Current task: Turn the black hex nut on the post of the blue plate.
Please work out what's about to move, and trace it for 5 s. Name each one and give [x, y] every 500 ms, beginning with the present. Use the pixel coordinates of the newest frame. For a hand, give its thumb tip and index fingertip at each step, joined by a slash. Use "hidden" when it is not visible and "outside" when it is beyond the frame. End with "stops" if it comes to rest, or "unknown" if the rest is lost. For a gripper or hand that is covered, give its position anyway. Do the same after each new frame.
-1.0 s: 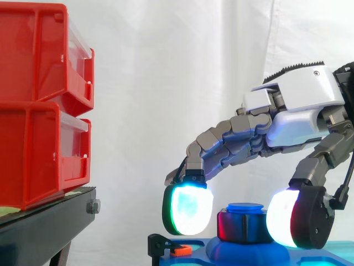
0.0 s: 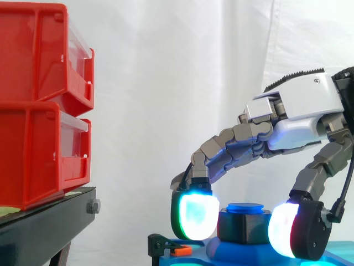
five-fingered robot hand: [282, 249]/[202, 234] [282, 252]/[202, 234] [283, 251]/[202, 233] [287, 251]/[202, 233] [284, 252]/[202, 233] [283, 252]/[202, 233] [283, 252]/[204, 233] [282, 251]/[203, 232] [272, 258]/[197, 238] [268, 260]/[195, 241] [271, 240]/[201, 231]

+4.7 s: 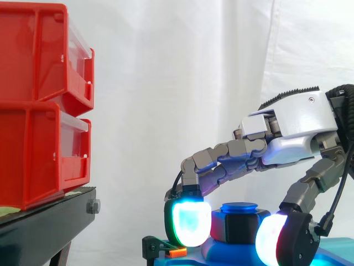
five-fingered robot hand: [268, 260]/[195, 241] [273, 227]/[204, 225] [272, 168]/[209, 184] [288, 82]/[227, 119] [308, 46]/[247, 99] [323, 48]/[260, 112] [337, 50]/[274, 125] [337, 50]/[274, 125] [337, 50]/[274, 125] [337, 50]/[271, 125] [337, 51]/[270, 125]

